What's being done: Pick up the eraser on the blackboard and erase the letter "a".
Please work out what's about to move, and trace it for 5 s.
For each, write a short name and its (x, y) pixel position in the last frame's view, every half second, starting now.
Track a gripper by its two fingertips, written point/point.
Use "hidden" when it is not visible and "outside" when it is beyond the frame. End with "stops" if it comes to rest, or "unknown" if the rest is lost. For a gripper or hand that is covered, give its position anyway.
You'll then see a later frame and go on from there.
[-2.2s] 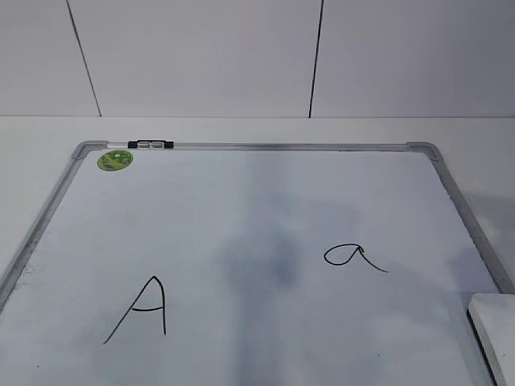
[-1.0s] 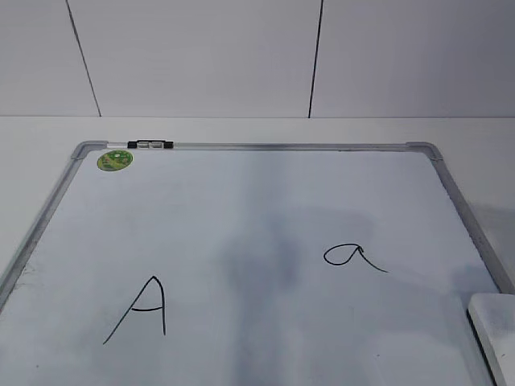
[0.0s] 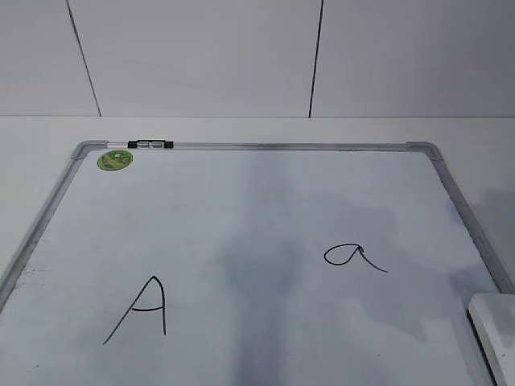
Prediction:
right gripper: outside outside outside outside outside outside outside (504, 344)/(513, 338) (502, 349)/(513, 343) (499, 356)/(513, 350) (492, 358)/(513, 352)

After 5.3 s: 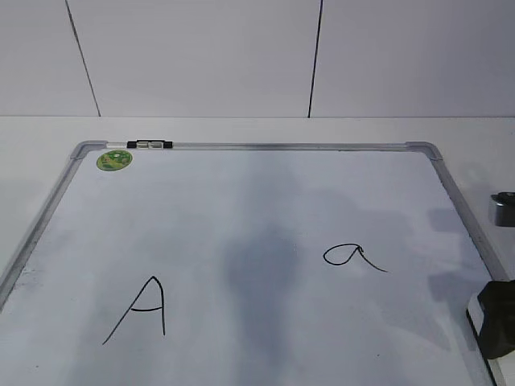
white board eraser: (513, 354) (513, 354) (513, 354) (513, 354) (513, 354) (513, 354) (513, 354) (513, 354) (513, 343) (513, 317) (513, 328)
right gripper: (488, 358)/(513, 351) (486, 359)/(513, 351) (484, 361)/(513, 351) (483, 362)/(513, 351) (483, 362)/(513, 351) (483, 362)/(513, 351) (483, 362)/(513, 351) (483, 362)/(513, 351) (483, 350)/(513, 339) (484, 320)/(513, 308) (492, 332)/(513, 320)

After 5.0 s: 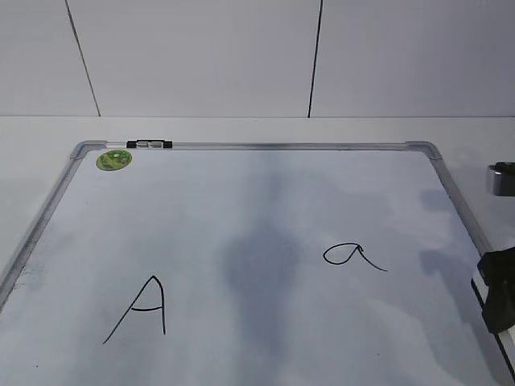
white board eraser: (513, 328) (513, 331) (513, 334) (513, 333) (513, 328) (513, 325) (504, 314) (468, 289) (432, 265) (410, 251) (401, 248)
left gripper: outside outside (2, 230)/(0, 228) (15, 230)/(8, 227) (15, 250)/(8, 246) (18, 258)/(10, 256) (22, 262)/(12, 261) stops
right gripper: (492, 332)/(513, 320) (495, 335)/(513, 323) (498, 337)/(513, 325) (498, 336)/(513, 324) (495, 332)/(513, 320) (494, 329)/(513, 317) (480, 318)/(507, 306) (441, 292)/(481, 279) (401, 265)/(456, 252) (378, 251)/(438, 237) (370, 249)/(427, 234)

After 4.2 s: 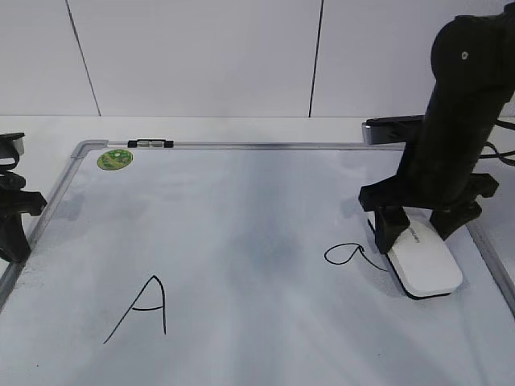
white board eraser: (415, 253) (406, 250) (396, 247) (389, 245) (389, 248) (389, 251) (414, 236) (461, 218) (486, 230) (488, 231) (477, 238)
right gripper: (382, 253)/(443, 239) (374, 251)/(432, 235) (366, 248)/(422, 232) (360, 248)/(413, 230) (359, 251)/(412, 233) (358, 254)/(412, 236) (382, 238)/(439, 220) (427, 218)/(487, 201) (451, 230)/(510, 213) (452, 230)/(513, 218) (444, 236)/(506, 228)

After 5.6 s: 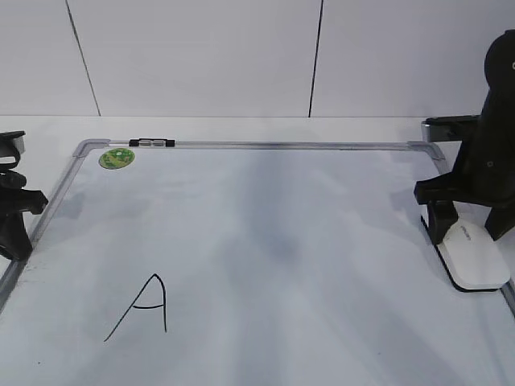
left gripper: (23, 260)/(14, 259) (24, 259)/(14, 258) (23, 248)/(9, 248) (7, 197)/(2, 195) outside outside outside outside outside outside outside
right gripper: (436, 244)/(495, 239) (454, 211)/(511, 206) (484, 187)/(513, 183) outside outside outside outside outside outside outside outside

